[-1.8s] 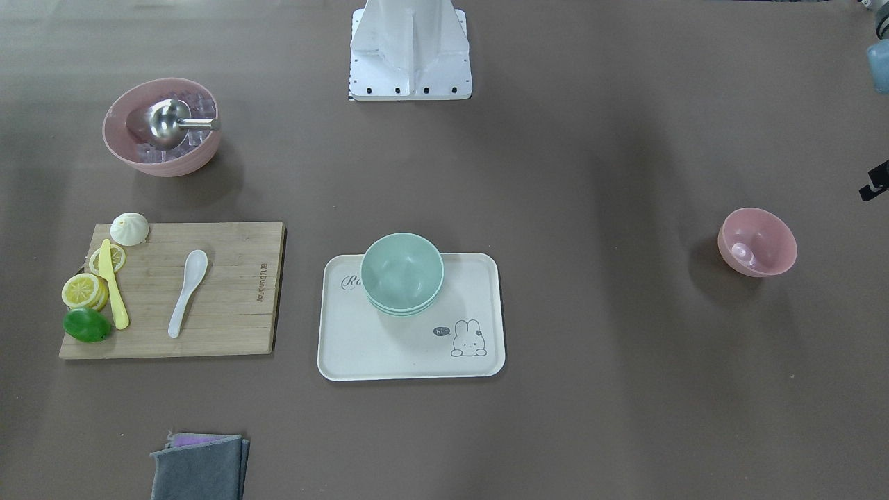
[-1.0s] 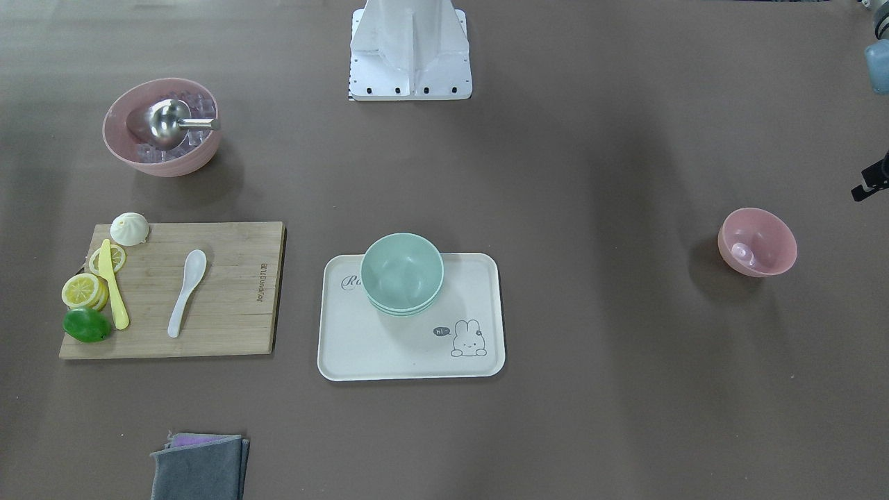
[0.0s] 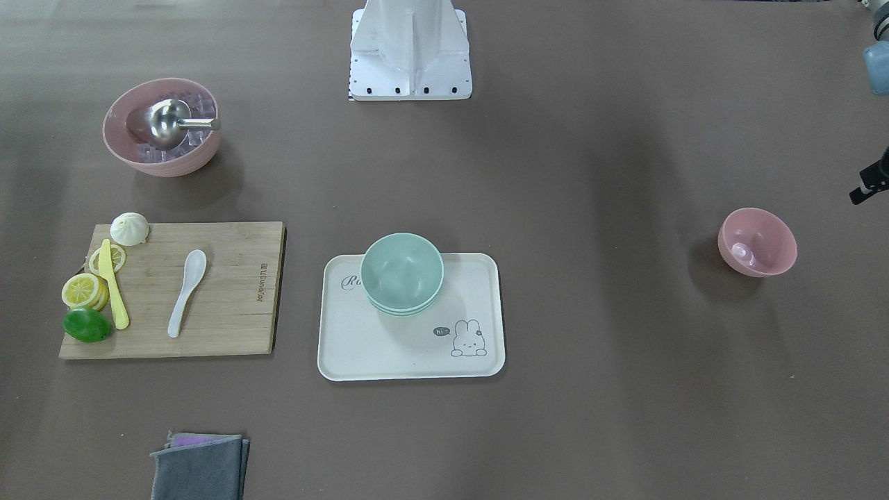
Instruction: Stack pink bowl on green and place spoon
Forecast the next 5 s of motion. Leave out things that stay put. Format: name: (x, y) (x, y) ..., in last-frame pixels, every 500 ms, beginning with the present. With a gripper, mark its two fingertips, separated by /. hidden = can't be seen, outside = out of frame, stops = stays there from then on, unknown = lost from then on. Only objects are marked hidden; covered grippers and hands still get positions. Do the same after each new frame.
small pink bowl: (757, 242) (757, 242) (757, 242) (757, 242) (746, 242) (734, 242) (656, 254) (541, 248) (417, 236) (394, 247) (396, 256)
robot's left gripper: outside/(855, 200) outside/(856, 203) (885, 216)/(836, 208) (842, 224)/(795, 217) (801, 238)/(759, 232) (767, 247)/(760, 246) (703, 269)/(701, 268) (531, 236)/(528, 236) (444, 235)/(441, 234) (434, 250)/(432, 250) (462, 274)/(434, 271)
robot's right gripper: outside outside outside outside outside outside (8, 238)/outside (104, 256)/(45, 262) (150, 273)/(93, 276) (169, 274)/(113, 276) (182, 280)/(126, 282)

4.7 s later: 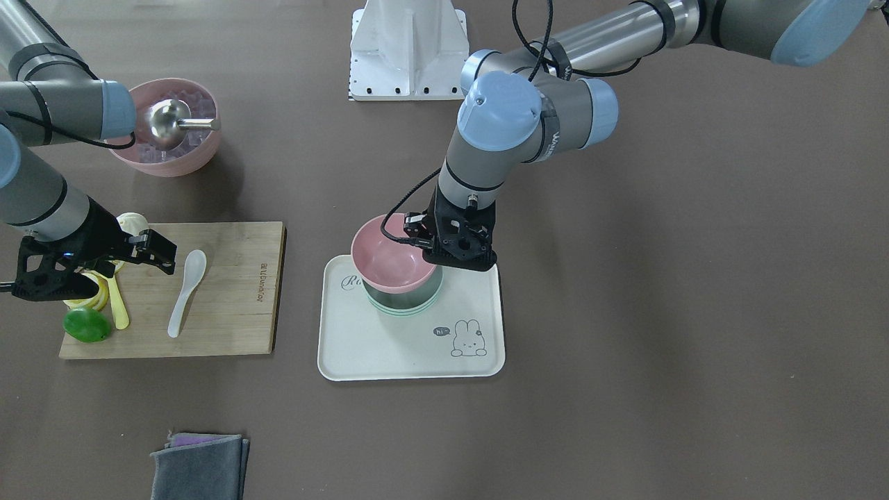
white spoon: (187, 289) (187, 289) (187, 289) (187, 289) (234, 283) (286, 277) (325, 278) (355, 282) (384, 287) stops
robot's left gripper: (437, 257)/(434, 257) (474, 277)/(431, 274) (490, 279)/(436, 276) (496, 281)/(443, 279) (509, 286)/(455, 285) (591, 287)/(535, 281) (642, 286)/(585, 278) (651, 285)/(595, 278) (715, 273)/(658, 263) (845, 235)/(790, 222) (874, 218)/(821, 207)
robot's right gripper: (173, 273)/(116, 276) (189, 288)/(135, 289) (199, 301)/(152, 301) (198, 306)/(165, 306) (194, 311)/(188, 311) (261, 306)/(257, 305) (368, 290)/(365, 290) (357, 295)/(327, 288) (97, 322)/(39, 316) outside outside

